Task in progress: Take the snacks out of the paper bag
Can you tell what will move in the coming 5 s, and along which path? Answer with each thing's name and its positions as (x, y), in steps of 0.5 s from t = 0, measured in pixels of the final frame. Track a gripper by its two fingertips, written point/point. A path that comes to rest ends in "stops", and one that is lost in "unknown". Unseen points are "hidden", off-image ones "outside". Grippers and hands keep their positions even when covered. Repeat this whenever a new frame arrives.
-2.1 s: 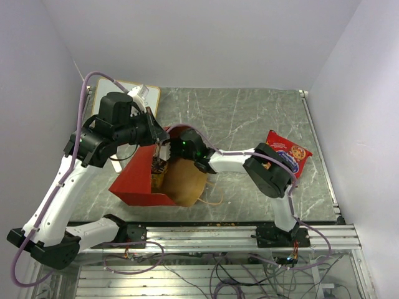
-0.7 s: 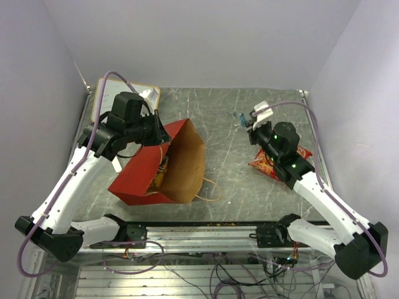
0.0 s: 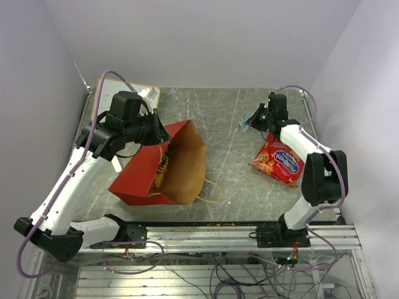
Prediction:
silver-blue snack packet: (246, 121) (246, 130) (251, 133) hidden (251, 133) stops
yellow M&M's packet: (161, 167) (162, 167) (162, 168) (162, 169) (162, 168) (162, 166) (160, 168) (158, 171) hidden hidden (150, 177)
robot's left gripper: (171, 138)/(171, 138) (173, 137)/(173, 137) (174, 139)/(174, 139) (175, 142)/(175, 142) (174, 141)/(174, 141) (177, 134)/(177, 134) (179, 130)/(179, 130) (173, 145)/(173, 145) (175, 143)/(175, 143) (173, 143)/(173, 143) (170, 143)/(170, 143)
robot's right gripper: (247, 122)/(247, 123) (250, 130)/(251, 132) (257, 124)/(266, 129) (205, 137)/(213, 134) (174, 171)/(175, 160) (158, 203)/(155, 194) (142, 200)/(141, 189) (164, 173)/(161, 159) (163, 167)/(159, 154) (160, 165)/(154, 153) (157, 162)/(154, 157)

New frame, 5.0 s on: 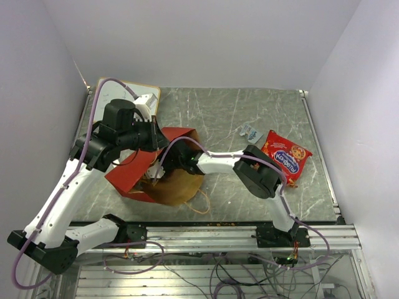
purple candy packet: hidden hidden hidden (188, 156) (216, 131) (232, 134) (236, 143) (240, 146) (241, 147) hidden hidden
yellow M&M's packet: (150, 177) (153, 175) (157, 171) (160, 167) (161, 167) (162, 166) (162, 166) (162, 166) (162, 166) (162, 166) hidden
robot's left gripper: (170, 143)/(170, 143) (172, 139)/(172, 139) (174, 139)/(174, 139) (175, 135)/(175, 135) (175, 135)/(175, 135) stops
robot's right gripper: (157, 162)/(154, 157) (161, 158)/(160, 157) (173, 159)/(173, 158) (195, 157)/(195, 155) (230, 129)/(231, 128) (238, 142)/(239, 142) (242, 149)/(243, 148) (241, 147)/(247, 142) (210, 154)/(215, 140) (175, 178)/(172, 163) (171, 176)/(166, 164)

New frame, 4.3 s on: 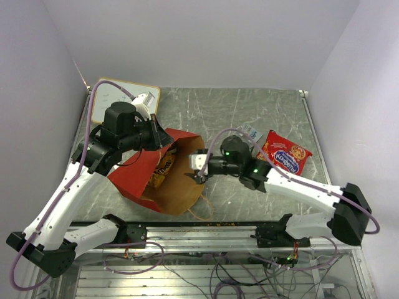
yellow M&M's packet: (162, 166) hidden hidden hidden hidden hidden hidden (183, 155) (201, 143) (225, 127) (234, 146)
robot's right gripper: (184, 173)/(184, 157) (172, 178)/(167, 165) (169, 172)/(164, 162) (169, 171)/(164, 162) (167, 171)/(162, 164) (165, 168)/(165, 167) (167, 166)/(167, 165) (178, 163)/(178, 162) (211, 137)/(211, 136) (230, 129)/(230, 129) (234, 150)/(234, 149)

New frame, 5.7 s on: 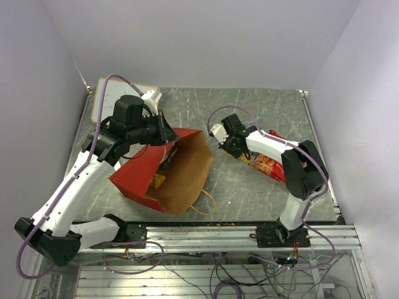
brown and purple snack packet: (167, 156) (168, 156) (168, 156) hidden hidden hidden hidden hidden hidden (188, 159) (200, 149)
robot's left gripper: (179, 137)/(179, 137) (176, 140)/(176, 140) (177, 144)/(177, 144) (177, 151)/(177, 151) (180, 145)/(180, 145) (180, 138)/(180, 138) (181, 136)/(181, 136) (180, 137)/(180, 137) (176, 135)/(176, 135) (174, 136)/(174, 136) (173, 137)/(173, 137)
robot's right gripper: (234, 154)/(235, 154) (228, 149)/(233, 142) (215, 138)/(221, 130) (206, 157)/(210, 141) (188, 175)/(186, 159) (171, 171)/(166, 160) (167, 165)/(162, 155) (166, 160)/(164, 157) (170, 160)/(170, 159) (175, 168)/(175, 166) (196, 152)/(196, 151)

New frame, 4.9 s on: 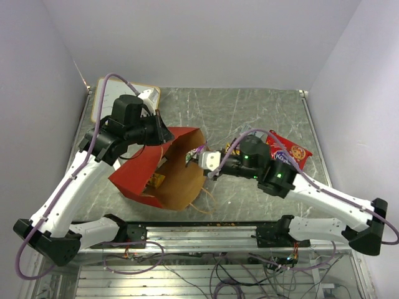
brown and purple snack packet: (196, 154) (218, 132) (224, 134) (229, 155) (233, 158) (235, 159) (235, 157) (236, 156) stops
robot's left gripper: (173, 136)/(173, 136) (173, 138)/(173, 138) (173, 139)/(173, 139) (173, 140)/(173, 140) (175, 134)/(175, 134) (175, 139)/(175, 139) (177, 140)/(177, 140) (180, 140)/(180, 140) (182, 140)/(182, 140) (182, 142)/(182, 142) (180, 144)/(180, 144)
robot's right gripper: (191, 158)/(191, 157) (223, 132)/(224, 131) (231, 147)/(232, 146) (228, 157)/(229, 156) (227, 159)/(228, 158) (228, 159)/(228, 159) (230, 156)/(231, 154) (224, 151)/(231, 143) (214, 155)/(221, 139) (179, 190)/(175, 173) (166, 191)/(158, 176)

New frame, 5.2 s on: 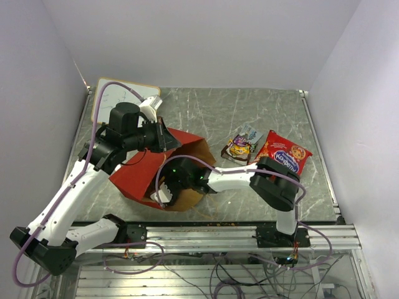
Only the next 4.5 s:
yellow snack packet: hidden hidden hidden hidden (164, 180) (182, 176) (211, 162) (225, 156) (222, 156) (229, 161)
robot's left gripper: (180, 144)/(180, 144) (183, 145)/(183, 145) (178, 144)/(178, 144) (174, 145)/(174, 145) (174, 143)/(174, 143) (174, 140)/(174, 140) stops
robot's right gripper: (162, 190)/(153, 176) (153, 184)/(148, 176) (155, 173)/(155, 172) (165, 168)/(165, 167) (174, 175)/(174, 174) (186, 169)/(186, 168) (226, 152)/(226, 151) (233, 151)/(234, 150) (225, 151)/(226, 151) (239, 158)/(240, 158)

